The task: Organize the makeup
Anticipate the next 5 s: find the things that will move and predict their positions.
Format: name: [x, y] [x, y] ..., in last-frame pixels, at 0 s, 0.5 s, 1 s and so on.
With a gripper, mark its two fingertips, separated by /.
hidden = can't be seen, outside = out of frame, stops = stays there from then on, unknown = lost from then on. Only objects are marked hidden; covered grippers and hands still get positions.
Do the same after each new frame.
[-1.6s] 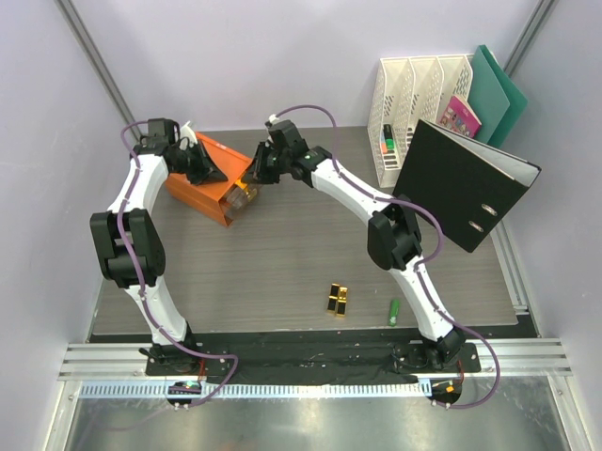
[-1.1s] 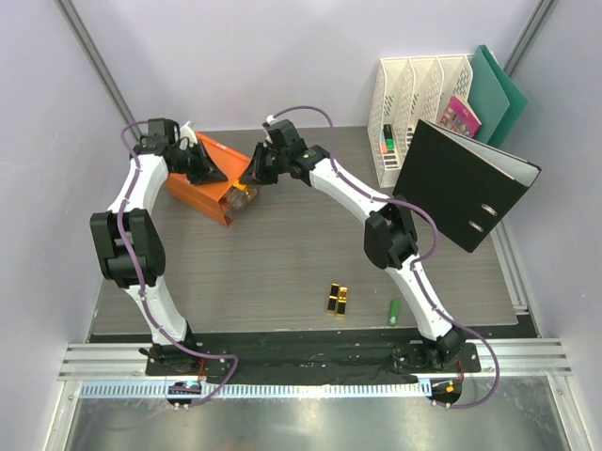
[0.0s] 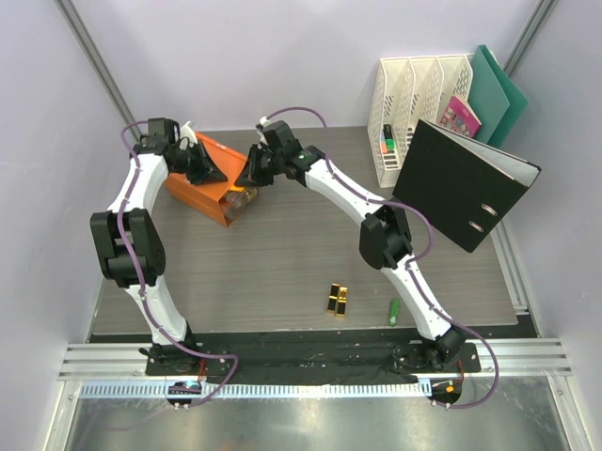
orange drawer box: [209, 179] [209, 179] [209, 179] [209, 179] [209, 179] [205, 181] [203, 183] [203, 183] [201, 183] [196, 184] [194, 185]
clear drawer with gold handle: [238, 190] [238, 190] [238, 190] [238, 190] [236, 188] [234, 187] [233, 186] [231, 185] [227, 183] [222, 183] [219, 182]
robot's right gripper: [236, 187]/[236, 187] [245, 174]/[246, 174] [269, 197]/[269, 197] [259, 205]/[259, 205] [251, 202]/[251, 202] [246, 200]/[246, 200] [249, 191]/[249, 191] [245, 186]/[245, 186] [242, 183]/[242, 183] [234, 179]/[234, 179] [228, 181]/[228, 181]

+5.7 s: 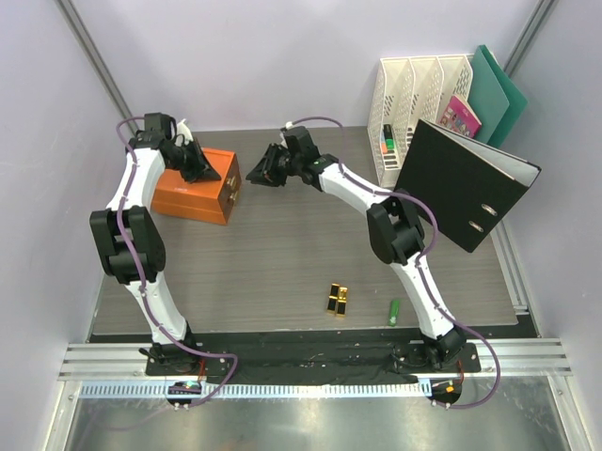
orange drawer box: [194, 185] [194, 185] [194, 185] [194, 185] [194, 185] [195, 185] [202, 182] [208, 179] stops
clear drawer with gold handle: [219, 195] [219, 195] [219, 195] [219, 195] [219, 195] [224, 196] [234, 199] [242, 203] [252, 209] stops
robot's right gripper: [246, 180]/[250, 183] [233, 201]/[247, 208] [234, 201]/[247, 208] [236, 194]/[248, 202] [236, 194]/[243, 199] [243, 196]/[247, 198] [257, 204]/[261, 205] [262, 211]/[266, 212] [274, 216]/[278, 216] [276, 212]/[293, 211] [349, 253]/[372, 253]

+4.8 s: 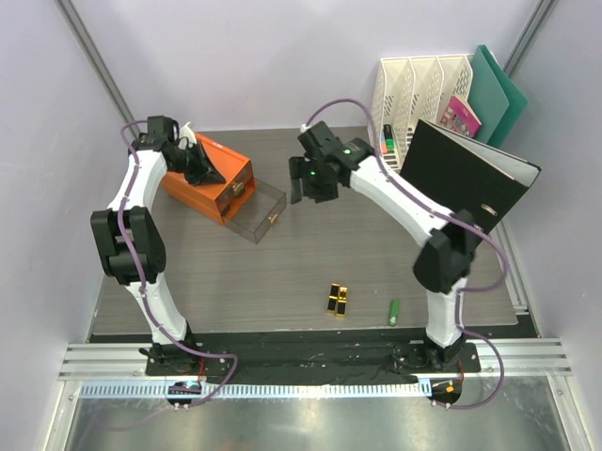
green lip balm tube: [393, 312] [393, 312] [393, 312] [385, 305] [346, 247] [290, 204] [253, 200] [245, 217] [250, 220] [260, 221] [263, 221]
robot's right gripper: [295, 202]/[317, 201] [372, 291]/[397, 292] [381, 314]/[406, 318] [385, 314]/[391, 315] [344, 245]/[349, 246] [280, 195]/[285, 196] [244, 206]/[256, 208] [272, 208]/[291, 212] [344, 266]/[365, 267] [343, 289]/[361, 289] [337, 299]/[354, 299]

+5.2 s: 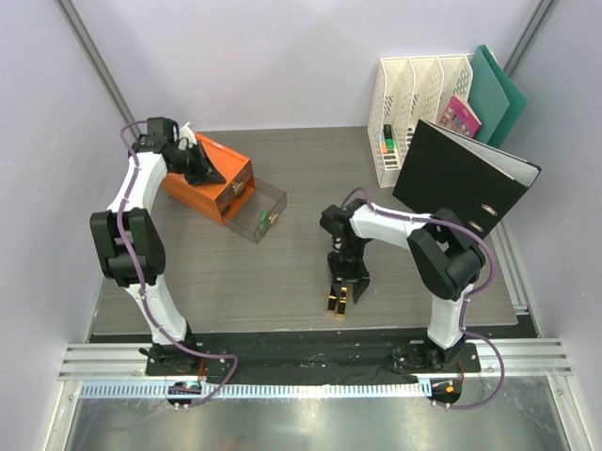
black and gold lipstick: [341, 302] [341, 302] [342, 299] [327, 266] [274, 198] [257, 197] [255, 208] stops
black and gold lipstick: [333, 298] [332, 299] [312, 292] [308, 290] [308, 290] [308, 290] [308, 290] [308, 290] [309, 289] [310, 287] [301, 276]
robot's right gripper: [340, 302]/[355, 302] [341, 311]/[355, 311] [337, 305]/[347, 305] [321, 265]/[329, 264] [266, 203]/[272, 203] [246, 194]/[260, 199] [261, 209]/[278, 212] [304, 270]/[329, 258] [302, 302]/[323, 278] [302, 298]/[321, 273] [302, 294]/[317, 274]

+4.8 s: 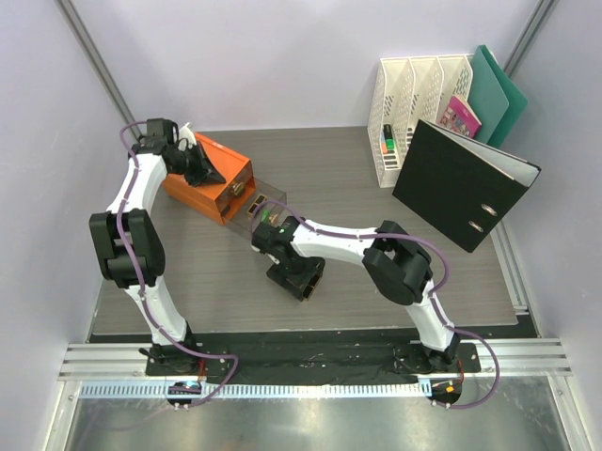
clear drawer with gold handle: [254, 210] [254, 210] [254, 210] [254, 210] [254, 210] [254, 210] [251, 209] [236, 200] [229, 196] stops
green lip balm tube: [263, 221] hidden [263, 221] [265, 222] [266, 224] [266, 224] [264, 223] [242, 211] [234, 206] stops
black and gold lipstick: [257, 207] hidden [255, 210] [253, 217] [252, 223] [252, 223] [250, 222] [232, 210] hidden hidden hidden
black and gold lipstick: [310, 287] [284, 256] [265, 211] [258, 203] [255, 205] [256, 204] [253, 203] [237, 195] hidden hidden hidden
robot's left gripper: [227, 187]/[227, 187] [227, 187]/[227, 187] [227, 187]/[227, 187] [227, 187]/[227, 187] [227, 187]/[227, 187] [227, 187]/[227, 187] [227, 187]/[227, 187] [227, 187]/[227, 187] [226, 186]/[226, 186] [207, 182]/[213, 179] [182, 174]/[211, 162]
robot's right gripper: [304, 296]/[319, 277] [275, 263]/[292, 245] [253, 202]/[274, 193] [242, 207]/[267, 200] [262, 201]/[271, 200] [281, 217]/[281, 217] [271, 216]/[271, 216] [252, 199]/[252, 199] [246, 203]/[246, 204] [262, 183]/[264, 184] [306, 217]/[336, 218]

